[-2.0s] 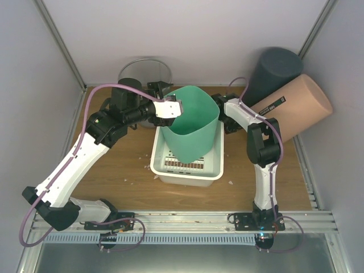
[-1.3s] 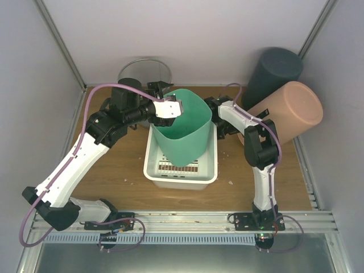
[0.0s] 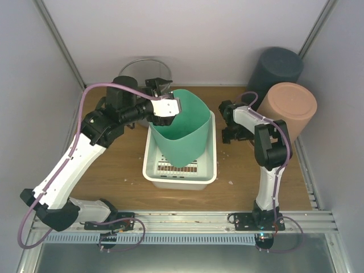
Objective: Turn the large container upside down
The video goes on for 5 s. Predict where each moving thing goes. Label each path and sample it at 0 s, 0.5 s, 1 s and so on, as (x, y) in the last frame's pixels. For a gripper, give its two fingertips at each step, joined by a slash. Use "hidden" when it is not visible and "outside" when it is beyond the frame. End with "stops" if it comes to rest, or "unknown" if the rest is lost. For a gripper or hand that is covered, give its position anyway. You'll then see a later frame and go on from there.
green plastic bin: (181, 127) (181, 127) (181, 127) (182, 127) (183, 127) (180, 127) (182, 126) (187, 124) (184, 112) (155, 74) (126, 43)
white slotted basket: (180, 151) (180, 151) (180, 151) (180, 151) (180, 151) (180, 151) (180, 150) (182, 148) (180, 144) (166, 142) (141, 144)
silver mesh wastebasket: (146, 92) (146, 92) (146, 92) (146, 92) (146, 92) (146, 92) (146, 91) (146, 90) (145, 87) (142, 85) (142, 85)
robot's left gripper: (171, 82)/(178, 111) (173, 91)/(177, 119) (188, 95)/(190, 123) (191, 119)/(191, 137) (189, 124)/(190, 137) (193, 125)/(194, 145) (193, 133)/(193, 145) (191, 141)/(191, 142) (186, 137)/(186, 137) (168, 112)/(168, 113) (136, 85)/(136, 85)
robot's right gripper: (231, 143)/(250, 140) (235, 141)/(255, 138) (236, 119)/(257, 118) (235, 108)/(258, 109) (229, 121)/(250, 121) (228, 126)/(248, 126) (228, 126)/(248, 126) (225, 130)/(245, 130) (217, 140)/(234, 139) (204, 146)/(220, 143) (175, 141)/(191, 137)

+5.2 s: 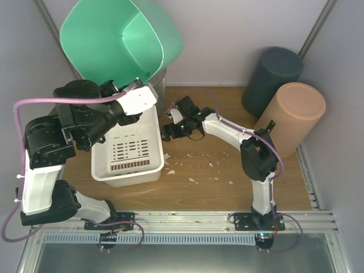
green plastic bin: (121, 39) (158, 48) (196, 66) (214, 94) (219, 109) (219, 120) (201, 89) (172, 35) (152, 20) (145, 20) (141, 22)
white slotted basket: (128, 146) (126, 146) (125, 146) (125, 146) (125, 146) (125, 146) (125, 146) (125, 146) (125, 146) (114, 143) (99, 140)
robot's left gripper: (141, 84)/(142, 84) (170, 86)/(170, 87) (184, 70)/(184, 70) (192, 91)/(192, 91) (194, 98)/(194, 98) (200, 106)/(200, 106) (178, 82)/(178, 82) (143, 33)/(143, 33) (113, 9)/(113, 9) (106, 7)/(106, 7) (107, 10)/(107, 10)
robot's right gripper: (160, 138)/(174, 134) (218, 106)/(239, 108) (242, 92)/(267, 96) (258, 98)/(284, 104) (252, 120)/(275, 128) (252, 124)/(274, 134) (240, 143)/(260, 148) (204, 165)/(219, 164) (172, 167)/(187, 163) (146, 173)/(160, 171) (124, 159)/(136, 156)

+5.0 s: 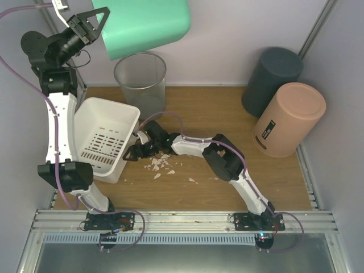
green plastic bin: (141, 22) (160, 38) (190, 64) (214, 97) (209, 106) (206, 114) (206, 114) (207, 115) (209, 116) (210, 116) (212, 115)
white slotted basket: (98, 139) (91, 138) stops
robot's left gripper: (108, 10)/(108, 10) (128, 30)/(128, 30) (161, 52)/(161, 52) (189, 85)/(189, 85) (190, 97)/(190, 97) (191, 103)/(191, 103) (191, 103)/(191, 103) (192, 103)/(192, 103) (193, 106)/(193, 106) (191, 112)/(193, 110) (194, 117)/(197, 115)
robot's right gripper: (124, 158)/(136, 155) (140, 158)/(155, 155) (204, 133)/(223, 133) (234, 129)/(257, 136) (234, 112)/(258, 121) (227, 110)/(246, 116) (228, 118)/(243, 124) (228, 114)/(243, 121) (228, 113)/(242, 120) (229, 107)/(243, 114) (228, 100)/(242, 105)

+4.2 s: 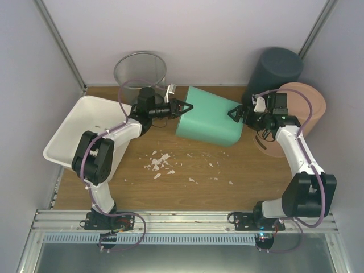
green plastic bin: (209, 117) (211, 116) (213, 115) (215, 114) (218, 111) (219, 105) (220, 101) (221, 99) (226, 96) (227, 93) (224, 88)
silver mesh wastebasket: (142, 85) (142, 85) (142, 85) (142, 85) (142, 85) (142, 83) (143, 81) (140, 80) (137, 78) (136, 78) (137, 81)
robot's left gripper: (193, 108)/(193, 108) (191, 115)/(194, 113) (194, 121)/(198, 119) (193, 124)/(200, 120) (195, 129)/(201, 124) (198, 132)/(205, 127) (199, 133)/(207, 127) (191, 119)/(205, 118) (190, 110)/(205, 109) (190, 99)/(205, 101) (199, 74)/(215, 81)
robot's right gripper: (228, 113)/(243, 120) (229, 104)/(243, 110) (226, 96)/(240, 101) (221, 90)/(235, 94) (216, 85)/(229, 88) (210, 86)/(224, 88) (213, 90)/(230, 92) (213, 111)/(230, 111) (216, 128)/(233, 127) (215, 131)/(233, 129) (208, 120)/(224, 119)

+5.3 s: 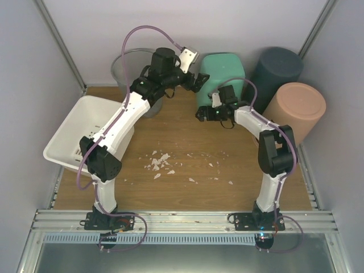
green plastic bin: (221, 85) (220, 84) (220, 84) (228, 83) stops
silver mesh wastebasket: (138, 82) (139, 82) (139, 82) (139, 82) (136, 82) (141, 75) (160, 60) (186, 91) (213, 127) (217, 138) (222, 143)
robot's left gripper: (190, 64)/(208, 76) (140, 67)/(159, 78) (143, 76)/(158, 88) (141, 79)/(155, 90) (145, 82)/(151, 88) (150, 89)/(151, 90) (155, 64)/(156, 65) (176, 91)/(176, 91) (191, 106)/(190, 106) (199, 117)/(199, 116) (205, 121)/(205, 120)
robot's right gripper: (196, 116)/(212, 115) (177, 113)/(194, 111) (174, 99)/(192, 96) (188, 95)/(206, 93) (187, 93)/(206, 90) (190, 95)/(210, 92) (204, 86)/(227, 83) (249, 76)/(277, 80) (244, 98)/(270, 103) (242, 119)/(266, 125) (234, 134)/(256, 141)

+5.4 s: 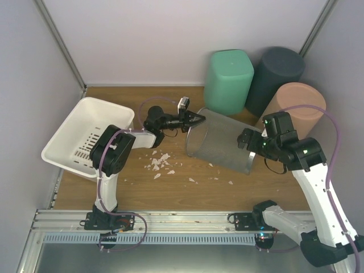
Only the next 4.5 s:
silver mesh wastebasket: (222, 140) (221, 138) (224, 133) (224, 128) (222, 126) (217, 125) (214, 125) (214, 127) (221, 128) (221, 129)
robot's left gripper: (205, 120)/(205, 119) (203, 119)/(203, 118) (202, 116)/(202, 115) (200, 119)/(199, 115) (197, 127)/(194, 116) (188, 134)/(186, 122) (187, 135)/(188, 124) (189, 126)/(194, 118) (196, 127)/(204, 120) (191, 109)/(201, 102)
robot's right gripper: (239, 138)/(261, 147) (235, 140)/(257, 149) (237, 131)/(260, 140) (237, 130)/(260, 138) (234, 126)/(257, 133) (229, 120)/(251, 127) (215, 122)/(234, 125) (204, 128)/(221, 128) (183, 137)/(200, 135) (185, 140)/(202, 137)

